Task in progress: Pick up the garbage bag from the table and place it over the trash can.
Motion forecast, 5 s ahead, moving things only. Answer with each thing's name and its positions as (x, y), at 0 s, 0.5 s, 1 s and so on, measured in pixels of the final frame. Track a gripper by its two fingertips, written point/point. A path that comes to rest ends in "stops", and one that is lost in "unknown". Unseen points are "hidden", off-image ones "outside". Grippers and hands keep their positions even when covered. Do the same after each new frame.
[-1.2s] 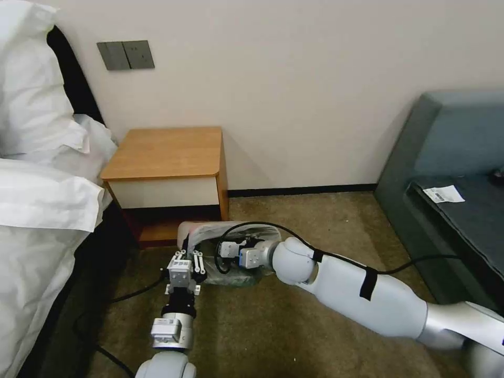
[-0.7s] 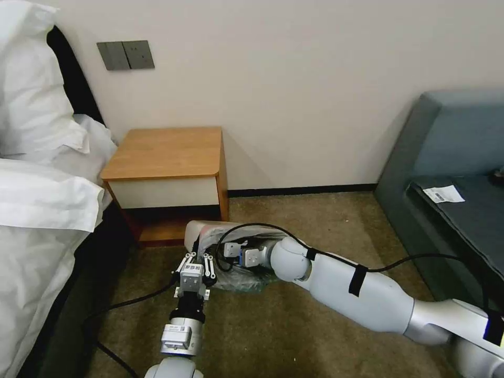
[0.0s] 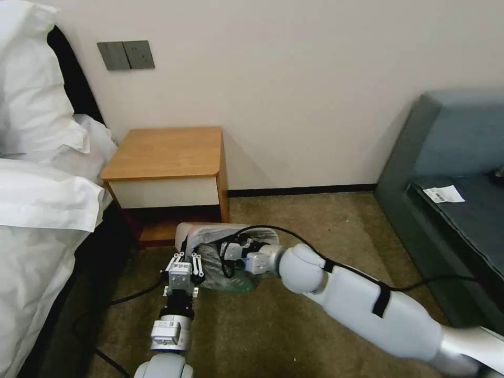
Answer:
translucent plastic garbage bag: (227, 257) (224, 256) (244, 284) (251, 300) (251, 302) (249, 292) stops
small trash can: (232, 258) (227, 257) (243, 282) (249, 297) (250, 299) (246, 293) stops
robot's left gripper: (191, 233)/(196, 233) (182, 236)/(187, 236) (201, 264)/(205, 263) (206, 277)/(209, 276) (207, 276)/(212, 274) (199, 278)/(219, 272) (188, 275)/(218, 268) (173, 247)/(206, 245) stops
robot's right gripper: (216, 242)/(216, 242) (243, 245)/(243, 245) (294, 191)/(283, 200) (300, 198)/(271, 221) (293, 205)/(261, 234) (292, 205)/(260, 235) (295, 203)/(263, 232) (318, 214)/(281, 223) (333, 233)/(297, 237) stops

